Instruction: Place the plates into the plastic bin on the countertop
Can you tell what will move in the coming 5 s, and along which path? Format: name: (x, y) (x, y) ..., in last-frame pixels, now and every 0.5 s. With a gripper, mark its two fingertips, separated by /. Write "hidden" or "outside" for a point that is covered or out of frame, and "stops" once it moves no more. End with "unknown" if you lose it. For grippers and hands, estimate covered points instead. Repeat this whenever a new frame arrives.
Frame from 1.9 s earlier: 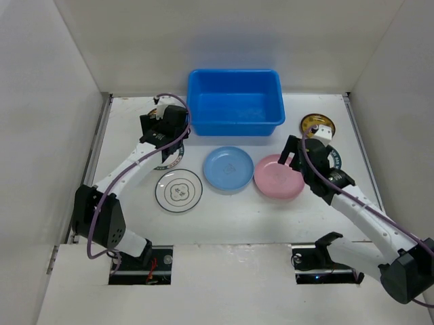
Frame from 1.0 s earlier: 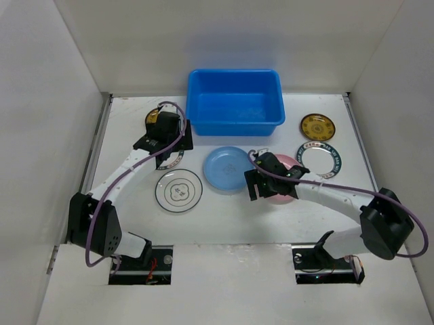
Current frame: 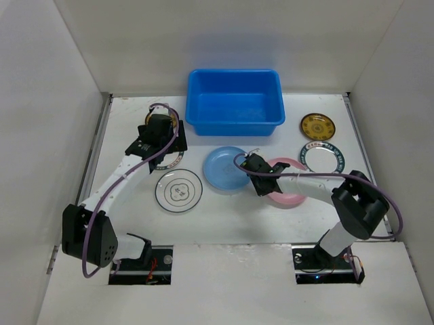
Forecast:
pink plate: (285, 182) (270, 146) (251, 105) (238, 96) (229, 101) (220, 106) (224, 107) stops
light blue plate: (229, 169) (229, 169) (229, 169) (229, 169) (229, 169) (229, 169) (230, 169) (234, 170) (244, 163) (240, 107) (223, 104)
robot's left gripper: (156, 145)/(181, 142) (165, 140)/(190, 138) (174, 154)/(199, 153) (171, 166)/(195, 163) (170, 167)/(194, 164) (183, 164)/(204, 161) (205, 163)/(222, 163) (208, 165)/(210, 165) (224, 155)/(225, 155) (204, 77)/(206, 77) (201, 106)/(203, 106)
robot's right gripper: (264, 190)/(264, 190) (254, 147)/(254, 147) (233, 87)/(233, 87) (222, 96)/(222, 96) (213, 101)/(227, 98) (222, 91)/(242, 86) (250, 144)/(271, 138) (260, 154)/(280, 150) (270, 154)/(289, 152) (298, 158)/(318, 162) (301, 165)/(320, 171)

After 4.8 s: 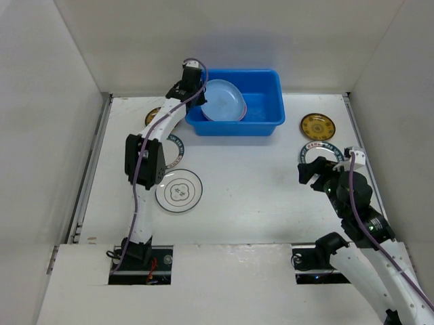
white plate with thin dark rim: (178, 191) (178, 191) (178, 191) (178, 191) (178, 191) (178, 191) (182, 188) (186, 184) (190, 182) (194, 174) (193, 134)
robot's left gripper: (200, 99)/(201, 99) (197, 97)/(212, 94) (171, 102)/(192, 95) (159, 178)/(177, 167) (155, 196)/(168, 183) (156, 206)/(168, 193) (162, 208)/(169, 199) (172, 202)/(172, 200) (177, 194)/(178, 193) (180, 188)/(181, 187) (180, 160)/(181, 159)
robot's right gripper: (300, 164)/(320, 168) (300, 165)/(319, 171) (284, 162)/(303, 166) (263, 164)/(281, 165) (243, 170)/(258, 169) (240, 170)/(254, 170) (239, 170)/(253, 170) (239, 170)/(253, 170) (240, 170)/(253, 170) (242, 167)/(255, 166) (247, 163)/(260, 162)

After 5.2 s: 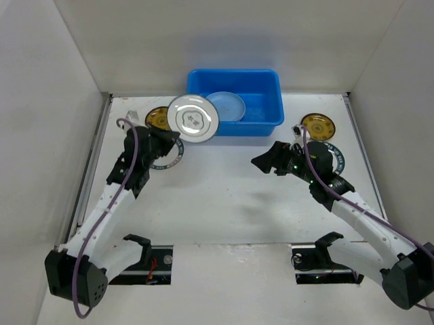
white plate with thin dark rim: (193, 118) (219, 85) (222, 95) (227, 103) (226, 105) (226, 105) (226, 105) (226, 105) (226, 105) hidden hidden
white plate with green lettered rim: (322, 160) (322, 160) (322, 160) (322, 160) (322, 160) (322, 160) (322, 160) (322, 155) (300, 91) (271, 87) (247, 97)
robot's left gripper: (178, 133)/(178, 133) (204, 95)/(205, 94) (210, 99)/(212, 98) (208, 98)/(219, 88) (201, 87)/(217, 75) (155, 114)/(172, 100) (145, 148)/(162, 131) (138, 156)/(154, 139) (146, 160)/(163, 144) (145, 170)/(161, 154) (142, 182)/(158, 164)
robot's right gripper: (252, 160)/(265, 160) (280, 150)/(295, 155) (306, 148)/(321, 158) (319, 158)/(329, 173) (317, 167)/(321, 184) (321, 170)/(320, 187) (325, 168)/(322, 181) (323, 169)/(323, 169) (307, 110)/(307, 110) (248, 96)/(248, 96) (243, 107)/(248, 110)

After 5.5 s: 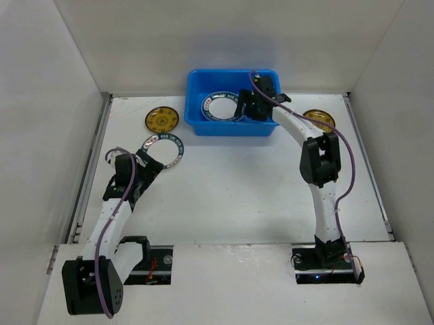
white plate with green lettered rim: (162, 152) (162, 151) (162, 149) (161, 142) (187, 88) (210, 88) (217, 100) (219, 104) (223, 106) stops
robot's left gripper: (146, 182)/(161, 164) (150, 180)/(159, 162) (154, 166)/(156, 159) (148, 157)/(149, 156) (159, 94)/(159, 93) (198, 93)/(199, 92) (206, 99)/(209, 97) (206, 102)/(220, 95) (197, 90)/(216, 85) (149, 122)/(160, 107) (156, 135)/(161, 119)
robot's right gripper: (237, 115)/(253, 118) (271, 113)/(289, 118) (278, 136)/(295, 143) (278, 139)/(294, 146) (279, 142)/(295, 149) (287, 147)/(302, 154) (290, 150)/(305, 158) (295, 150)/(310, 159) (291, 150)/(306, 158) stops

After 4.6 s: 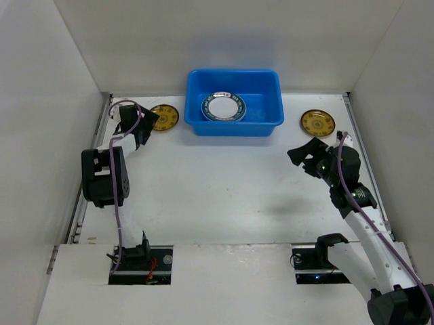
small yellow patterned plate: (162, 118) (163, 117) (163, 116) (162, 66) (223, 70) (218, 94) (223, 101) stops
robot's left gripper: (150, 133)/(158, 116) (157, 133)/(160, 118) (158, 128)/(158, 127) (156, 81)/(156, 80) (208, 78)/(209, 77) (207, 97)/(208, 96) (208, 100)/(221, 95) (197, 80)/(220, 78) (182, 134)/(205, 131) (160, 147)/(183, 140) (146, 157)/(169, 146)
robot's right gripper: (289, 151)/(303, 159) (289, 151)/(303, 160) (290, 151)/(304, 159) (296, 149)/(309, 158) (301, 152)/(314, 161) (304, 156)/(317, 163) (306, 158)/(319, 166) (326, 140)/(336, 154) (334, 137)/(334, 154) (332, 127)/(332, 142) (323, 127)/(324, 135)

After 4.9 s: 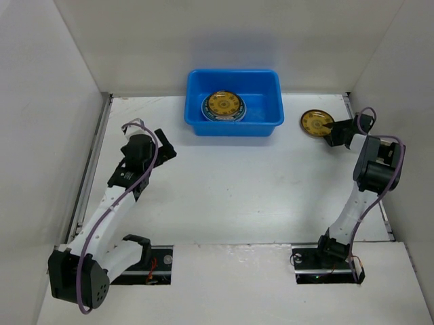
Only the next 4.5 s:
small yellow patterned plate: (318, 123) (316, 119) (299, 59) (226, 90) (226, 96) (225, 100) stops
robot's left gripper: (149, 156)/(171, 146) (143, 162)/(165, 150) (145, 163)/(167, 151) (142, 162)/(164, 150) (141, 171)/(163, 159) (142, 173)/(164, 161) (143, 171)/(165, 160) (146, 171)/(169, 161) stops
robot's right gripper: (325, 126)/(325, 137) (322, 131)/(322, 131) (307, 76)/(307, 76) (240, 96)/(240, 96) (243, 104)/(244, 104) (233, 102)/(246, 109) (247, 85)/(266, 89) (284, 153)/(308, 157) (303, 161)/(326, 171) (300, 160)/(324, 170)

